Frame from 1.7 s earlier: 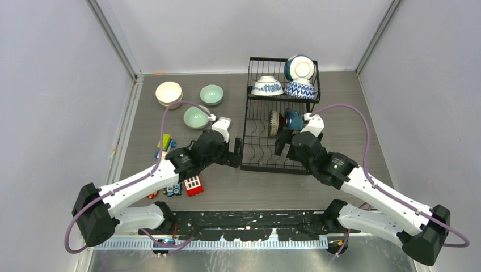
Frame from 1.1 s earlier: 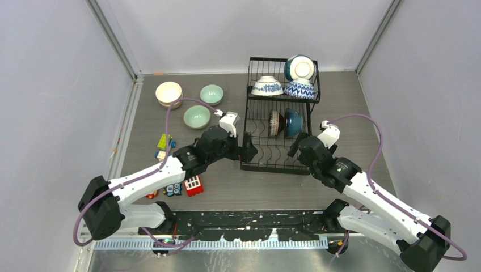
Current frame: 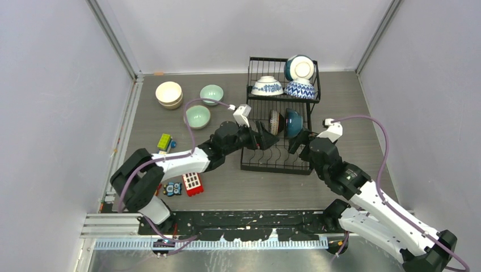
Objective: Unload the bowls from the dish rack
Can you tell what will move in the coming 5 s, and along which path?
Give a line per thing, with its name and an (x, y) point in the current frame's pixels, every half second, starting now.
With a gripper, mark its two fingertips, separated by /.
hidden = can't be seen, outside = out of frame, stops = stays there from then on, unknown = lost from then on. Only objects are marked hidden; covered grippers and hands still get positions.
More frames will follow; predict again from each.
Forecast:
robot's left gripper: (264, 136)/(278, 138) (269, 136)/(282, 136) (270, 130)/(284, 130) (268, 131)/(282, 131) (265, 129)/(279, 127) (261, 126)/(275, 124) (262, 129)/(275, 128) (271, 133)/(285, 133) (275, 132)/(291, 134) (282, 129)/(296, 130) (286, 125)/(297, 126)
robot's right gripper: (291, 140)/(310, 146) (295, 139)/(314, 143) (296, 141)/(315, 146) (295, 143)/(314, 147) (297, 142)/(317, 146) (299, 144)/(318, 148) stops

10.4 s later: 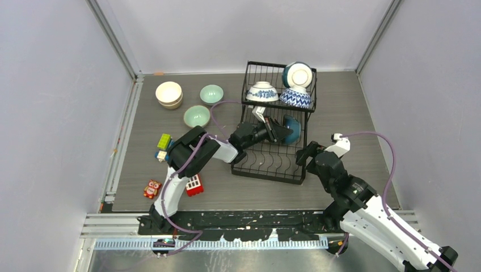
blue bowl with tan interior: (291, 131) (291, 134) (295, 140) (292, 143) (286, 149) (279, 155) (257, 156) (225, 165) (215, 165) stops
robot's left gripper: (292, 130)/(293, 130) (292, 133)/(292, 133) (296, 138)/(297, 138) (293, 142)/(294, 142) (291, 143)/(291, 143) (282, 155)/(282, 155) (262, 166)/(263, 167) (227, 180)/(228, 182) (221, 183)/(221, 185) (218, 185)/(218, 187) (214, 184)/(214, 186)
robot's right gripper: (298, 152)/(315, 159) (298, 159)/(313, 165) (298, 162)/(307, 166) (296, 155)/(312, 164) (297, 150)/(314, 158) (291, 150)/(309, 154) (277, 140)/(294, 138) (241, 148)/(257, 138) (235, 143)/(253, 135) (240, 148)/(258, 139) (242, 154)/(260, 146)

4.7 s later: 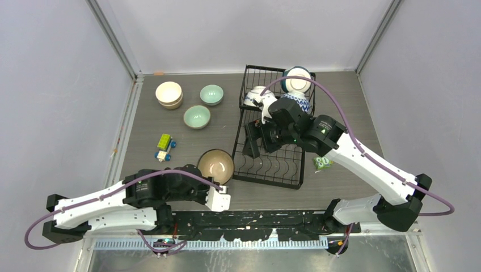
blue bowl with tan interior: (216, 167) (216, 170) (218, 173) (219, 175) (218, 175) (220, 176) (223, 171) (228, 166) (230, 164) (229, 160) (225, 158)
robot's left gripper: (216, 185)/(216, 187) (214, 186)/(213, 188) (216, 194)/(215, 196) (216, 194)/(215, 196) (216, 194)/(215, 196) (216, 193)/(215, 196) (212, 164)/(214, 193) (211, 156)/(227, 179) (204, 155)/(228, 155) (198, 164)/(221, 155) (198, 163)/(216, 156)
robot's right gripper: (244, 151)/(263, 143) (233, 158)/(250, 148) (226, 165)/(240, 156) (226, 172)/(236, 164) (227, 173)/(232, 168) (229, 170)/(231, 168) (234, 168)/(236, 166) (241, 158)/(244, 156) (243, 157)/(245, 156) (243, 155)/(245, 154) (237, 154)/(240, 153)

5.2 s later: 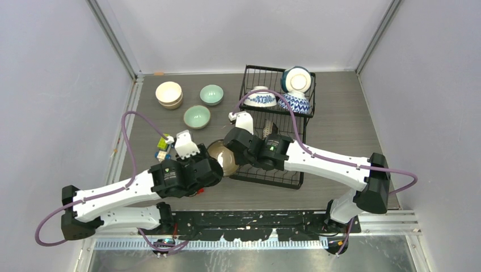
blue bowl with tan interior: (223, 158) (221, 159) (222, 160) (217, 160) (201, 149) (181, 134) (155, 116) (151, 115) (151, 119) (152, 123) (153, 126)
robot's left gripper: (201, 162)/(211, 158) (205, 161)/(209, 160) (207, 161)/(209, 160) (205, 163)/(207, 162) (183, 152)/(184, 151) (170, 146)/(171, 145) (146, 130)/(147, 129) (140, 129)/(141, 127) (142, 134)/(143, 132) (143, 137)/(144, 136) (142, 139)/(146, 132)
robot's right gripper: (237, 154)/(239, 153) (235, 156)/(237, 155) (234, 156)/(238, 155) (217, 158)/(241, 151) (238, 154)/(260, 143) (243, 169)/(262, 156) (250, 171)/(268, 159) (252, 173)/(270, 161) (252, 172)/(271, 161) stops

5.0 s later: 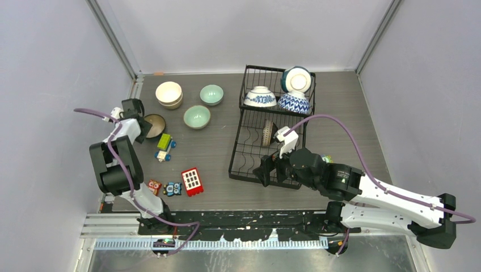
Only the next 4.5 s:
pale green bowl: (197, 117) (197, 117) (197, 117) (197, 117) (197, 117) (201, 116) (201, 102) (208, 87) (213, 86) (213, 90)
robot's left gripper: (142, 139)/(146, 132) (141, 125)/(151, 111) (181, 131)/(195, 122) (185, 135)/(196, 125) (189, 132)/(195, 124) (192, 127)/(194, 125) (189, 118)/(190, 118) (200, 91)/(201, 90) (206, 95)/(206, 95) (206, 99)/(206, 98)
robot's right gripper: (254, 170)/(273, 158) (258, 169)/(277, 157) (259, 170)/(278, 158) (259, 172)/(279, 160) (259, 172)/(279, 160) (260, 171)/(279, 160) (263, 171)/(282, 160) (264, 171)/(284, 159) (265, 169)/(285, 158) (267, 169)/(287, 157)

